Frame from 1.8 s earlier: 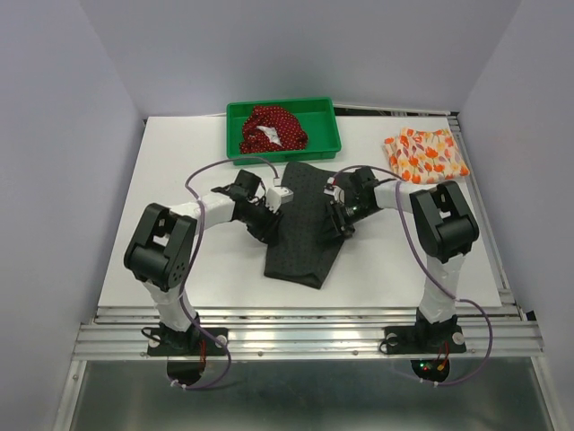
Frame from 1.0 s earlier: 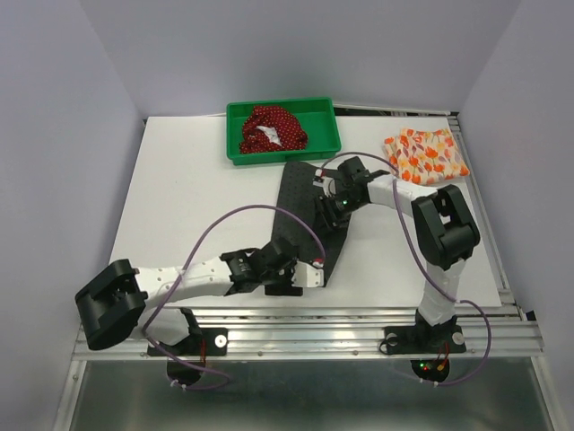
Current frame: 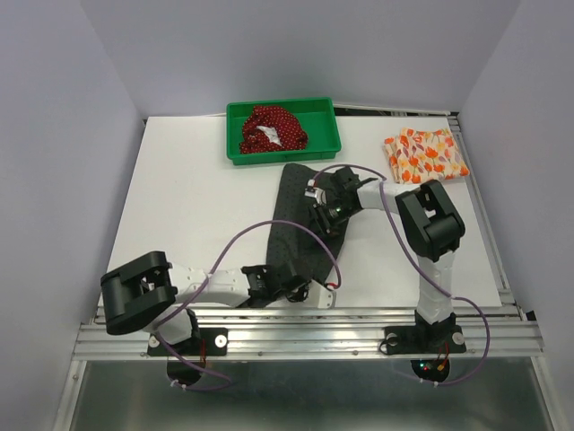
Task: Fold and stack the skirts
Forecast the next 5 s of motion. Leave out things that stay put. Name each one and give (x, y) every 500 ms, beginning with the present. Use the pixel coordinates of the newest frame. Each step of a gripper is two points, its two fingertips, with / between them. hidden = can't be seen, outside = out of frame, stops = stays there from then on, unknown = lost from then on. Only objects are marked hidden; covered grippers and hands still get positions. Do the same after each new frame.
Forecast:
dark grey dotted skirt: (307, 225) (313, 236) (313, 241) (313, 243) (312, 244) (311, 242) (311, 241) (315, 241) (316, 250) stops
robot's left gripper: (298, 276)/(298, 278) (302, 294)/(302, 296) (311, 293)/(310, 295) (309, 291)/(309, 293) (314, 284)/(314, 286) (319, 263)/(319, 265) (318, 270)/(318, 272) (324, 265)/(324, 267) (319, 233)/(319, 235) (320, 223)/(320, 225) (320, 226)/(320, 228)
robot's right gripper: (305, 248)/(311, 247) (311, 179)/(324, 177) (288, 238)/(296, 240) (282, 230)/(286, 233) (272, 236)/(276, 239) (265, 258)/(270, 261) (277, 178)/(289, 177) (290, 209)/(297, 206) (293, 235)/(297, 234) (292, 239)/(296, 239) (285, 220)/(295, 220)

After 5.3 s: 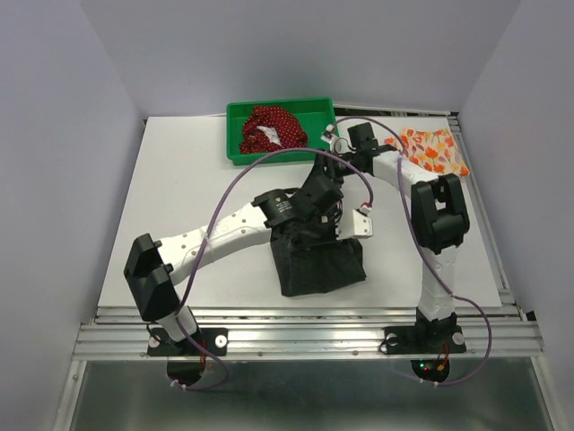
dark grey dotted skirt: (317, 255) (314, 248) (311, 241) (309, 238) (310, 241) (312, 241) (314, 237) (316, 233) stops
robot's left gripper: (325, 236)/(325, 238) (326, 250)/(327, 252) (309, 223)/(309, 225) (308, 216)/(309, 218) (320, 258)/(320, 260) (321, 258)/(322, 260) (327, 256)/(327, 258) (319, 224)/(320, 226) (316, 208)/(317, 210) (320, 211)/(320, 212) (315, 202)/(315, 204)
robot's right gripper: (301, 191)/(311, 193) (319, 259)/(326, 266) (307, 238)/(317, 246) (301, 210)/(315, 216) (341, 228)/(354, 243) (347, 243)/(351, 247) (358, 219)/(358, 219) (318, 250)/(318, 250) (317, 247)/(320, 249) (306, 186)/(315, 186) (304, 210)/(308, 211)

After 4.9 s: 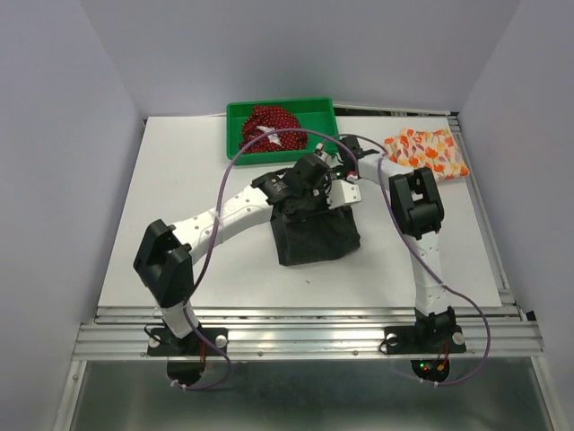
robot's left gripper: (316, 205)/(317, 207) (312, 207)/(312, 209) (306, 188)/(313, 210) (289, 177)/(298, 184) (289, 211)/(296, 209) (282, 197)/(293, 197) (284, 210)/(295, 216) (312, 222)/(323, 243) (325, 241)/(328, 265) (326, 247)/(326, 250) (324, 239)/(324, 242)
robot's right gripper: (304, 206)/(308, 207) (304, 214)/(308, 215) (298, 196)/(311, 199) (328, 163)/(338, 165) (315, 222)/(322, 228) (318, 188)/(330, 195) (339, 220)/(361, 225) (347, 225)/(369, 234) (344, 223)/(361, 236) (343, 225)/(358, 239) (344, 223)/(355, 241)

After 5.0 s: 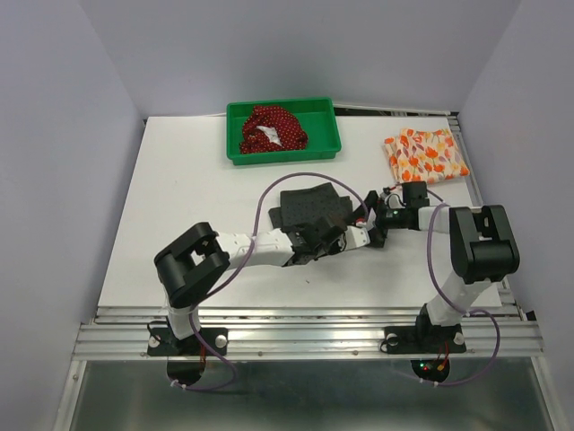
dark grey dotted skirt: (311, 221) (315, 217) (318, 216) (318, 216) (348, 201) (366, 178) (387, 150) (404, 137) (416, 131) (427, 143) (424, 151)
robot's left gripper: (324, 239)/(324, 242) (332, 233)/(333, 235) (335, 229)/(335, 231) (334, 233)/(335, 235) (318, 207)/(333, 234) (300, 197)/(318, 222) (301, 197)/(319, 223) (302, 200)/(319, 226) (301, 203)/(317, 228) (297, 202)/(313, 227) (281, 192)/(300, 213)
robot's right gripper: (344, 223)/(356, 241) (355, 220)/(366, 242) (339, 216)/(349, 236) (339, 217)/(342, 221) (372, 200)/(374, 201) (388, 176)/(390, 177) (407, 142)/(409, 142) (417, 130)/(420, 130) (427, 123)/(429, 123) (443, 153)/(444, 154) (441, 150)/(456, 160)

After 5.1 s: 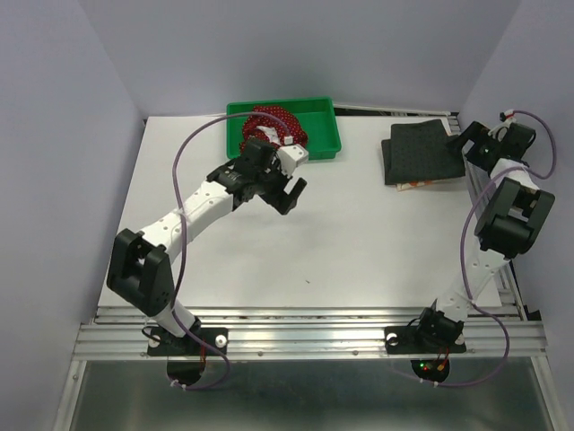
red polka dot skirt: (273, 130) (273, 130) (273, 130) (273, 130) (275, 123) (285, 140) (301, 221) (303, 242) stops
robot's left gripper: (275, 185)/(295, 204) (255, 114)/(279, 126) (266, 133)/(285, 141) (285, 129)/(285, 129) (283, 85)/(283, 85) (276, 35)/(276, 35) (316, 165)/(316, 165) (321, 184)/(321, 184) (282, 166)/(297, 181) (273, 225)/(285, 239) (265, 218)/(265, 218)
robot's right gripper: (448, 144)/(468, 155) (422, 128)/(451, 127) (400, 150)/(425, 152) (400, 154)/(425, 156) (398, 153)/(422, 154) (397, 138)/(420, 138) (393, 151)/(415, 149) (381, 183)/(398, 183) (340, 192)/(354, 189) (319, 218)/(328, 216) (340, 217)/(340, 217)

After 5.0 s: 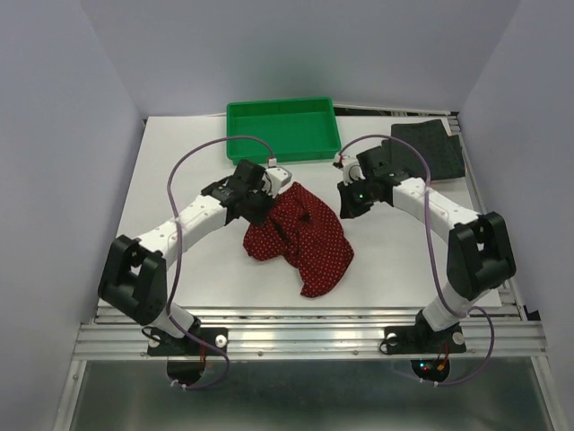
red polka dot skirt: (302, 238) (292, 239) (290, 251) (290, 250) (295, 247) (294, 242) (293, 245) stops
robot's left gripper: (265, 218)/(265, 218) (269, 228)/(269, 228) (260, 271)/(260, 271) (261, 265)/(261, 265) (246, 242)/(248, 247) (241, 233)/(241, 233) (242, 221)/(242, 221) (247, 223)/(247, 223) (251, 215)/(251, 215) (252, 213)/(252, 213) (247, 205)/(247, 205)
robot's right gripper: (340, 217)/(340, 217) (319, 186)/(337, 174) (291, 201)/(305, 199) (255, 211)/(263, 203) (290, 193)/(290, 193) (312, 196)/(312, 196) (333, 223)/(345, 211) (333, 211)/(334, 210) (318, 230)/(333, 226) (306, 226)/(321, 226) (328, 212)/(328, 212)

